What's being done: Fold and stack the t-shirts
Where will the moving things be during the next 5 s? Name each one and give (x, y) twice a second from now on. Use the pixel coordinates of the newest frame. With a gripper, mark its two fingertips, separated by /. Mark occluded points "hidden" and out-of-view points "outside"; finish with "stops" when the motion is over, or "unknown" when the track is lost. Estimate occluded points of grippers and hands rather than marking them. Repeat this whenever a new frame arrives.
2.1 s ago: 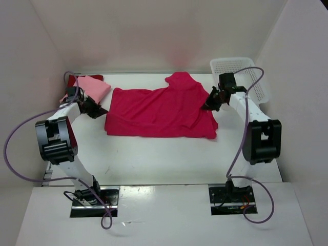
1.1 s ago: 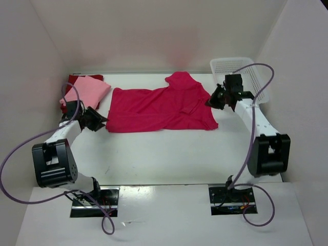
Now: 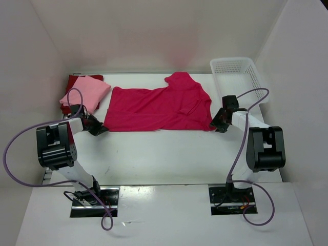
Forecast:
crimson t-shirt: (164, 107) (161, 110) (159, 116) (159, 122) stops
robot's left gripper: (107, 129)/(107, 129) (103, 131)/(103, 131) (98, 139)/(98, 139) (95, 148)/(101, 134) (125, 130)/(129, 127) (143, 141)/(147, 139) (136, 143)/(140, 140) (132, 141)/(137, 137) (145, 139)/(147, 138) stops
robot's right gripper: (211, 127)/(216, 130) (213, 127)/(213, 127) (216, 130)/(216, 130) (215, 133)/(218, 135) (201, 135)/(206, 139) (205, 134)/(208, 137) (212, 133)/(212, 133) (211, 124)/(218, 130) (184, 127)/(189, 130) (181, 130)/(184, 132) (176, 115)/(176, 115)

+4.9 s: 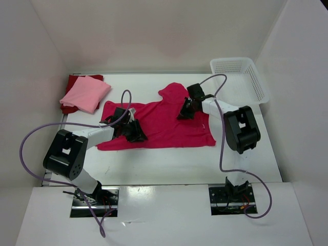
crimson t-shirt: (159, 122) (159, 122) (159, 122) (159, 121) (159, 124) (161, 130) (161, 134) stops
robot's left gripper: (144, 140)/(147, 139) (143, 138)/(146, 137) (142, 141)/(146, 139) (140, 139)/(145, 138) (151, 142)/(155, 141) (150, 156)/(154, 154) (128, 113)/(131, 110) (108, 107)/(115, 103) (107, 110)/(113, 107) (110, 111)/(113, 109) (113, 109)/(113, 109)
robot's right gripper: (177, 118)/(177, 118) (173, 115)/(176, 115) (186, 120)/(186, 120) (179, 109)/(183, 111) (182, 133)/(182, 133) (188, 150)/(188, 150) (186, 126)/(186, 126) (183, 129)/(183, 129) (181, 122)/(182, 123) (182, 102)/(187, 104) (179, 87)/(186, 89)

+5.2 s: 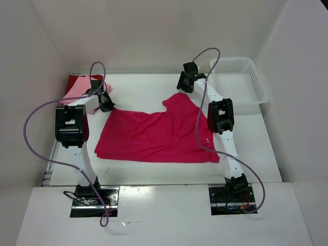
crimson t-shirt: (161, 134) (161, 134) (161, 134) (160, 136) (159, 139) (160, 142) (159, 142) (158, 143) (156, 143) (155, 145) (154, 147)
robot's left gripper: (113, 109)/(113, 109) (113, 109)/(113, 109) (114, 109)/(114, 109) (110, 107)/(110, 107) (103, 124)/(103, 124) (103, 127)/(103, 127) (94, 125)/(96, 123) (120, 128)/(123, 126) (109, 137)/(112, 134) (109, 133)/(111, 130) (108, 125)/(111, 122)
robot's right gripper: (178, 89)/(185, 91) (177, 92)/(183, 93) (181, 94)/(181, 94) (200, 97)/(200, 97) (207, 128)/(207, 128) (211, 137)/(211, 137) (196, 136)/(196, 136) (180, 127)/(189, 128) (183, 131)/(183, 131) (181, 154)/(181, 154) (187, 138)/(187, 138)

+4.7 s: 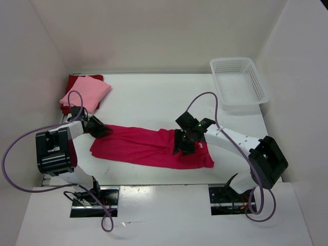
robot's left gripper: (109, 133)/(111, 129) (133, 125)/(136, 123) (136, 133)/(139, 131) (133, 131)/(137, 129) (132, 131)/(135, 129) (128, 129)/(131, 126) (124, 127)/(128, 124) (120, 131)/(124, 127) (112, 130)/(115, 125) (107, 128)/(109, 122) (112, 126)/(116, 121)
robot's right gripper: (174, 154)/(182, 155) (190, 138)/(191, 138) (188, 148)/(188, 148) (187, 140)/(187, 140) (187, 154)/(187, 154) (188, 153)/(188, 153) (195, 155)/(195, 155) (196, 126)/(201, 129) (202, 128)/(202, 128) (199, 113)/(206, 117) (182, 133)/(182, 133)

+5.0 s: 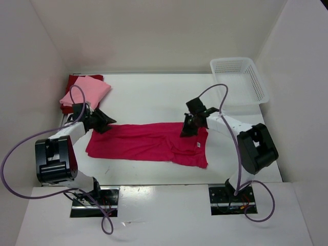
crimson t-shirt: (151, 143) (151, 143) (151, 143) (151, 143) (151, 143) (151, 143) (151, 143) (151, 143) (151, 143) (149, 143) (141, 125)
robot's left gripper: (112, 127)/(115, 121) (112, 130)/(115, 124) (112, 130)/(115, 124) (112, 130)/(115, 125) (112, 130)/(115, 125) (112, 131)/(116, 125) (112, 131)/(116, 126) (112, 131)/(116, 125) (115, 128)/(120, 123) (107, 137)/(110, 131) (106, 137)/(110, 130)
robot's right gripper: (181, 136)/(181, 136) (174, 146)/(177, 147) (168, 144)/(173, 145) (168, 147)/(169, 147) (165, 148)/(167, 148) (168, 145)/(172, 145) (170, 147)/(170, 147) (165, 149)/(167, 149) (169, 143)/(170, 143) (186, 136)/(186, 136) (167, 91)/(167, 91)

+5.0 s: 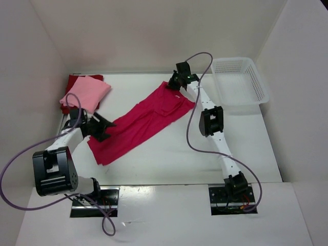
crimson t-shirt: (140, 123) (140, 123) (140, 123) (139, 122) (138, 119) (139, 118) (154, 120) (160, 120) (160, 121) (161, 126) (161, 123)
robot's left gripper: (110, 135)/(115, 126) (121, 118)/(122, 117) (127, 121)/(129, 120) (140, 132)/(143, 131) (121, 125)/(126, 121) (116, 125)/(120, 121) (129, 137)/(135, 133) (138, 159)/(146, 156) (148, 162)/(150, 162) (143, 167)/(143, 167) (144, 144)/(144, 144)
robot's right gripper: (166, 88)/(166, 88) (177, 88)/(177, 88) (187, 120)/(187, 120) (174, 93)/(179, 95) (145, 136)/(150, 137) (134, 145)/(134, 145) (171, 144)/(178, 147) (182, 163)/(189, 167) (179, 161)/(181, 162) (178, 175)/(178, 175) (180, 146)/(180, 146)

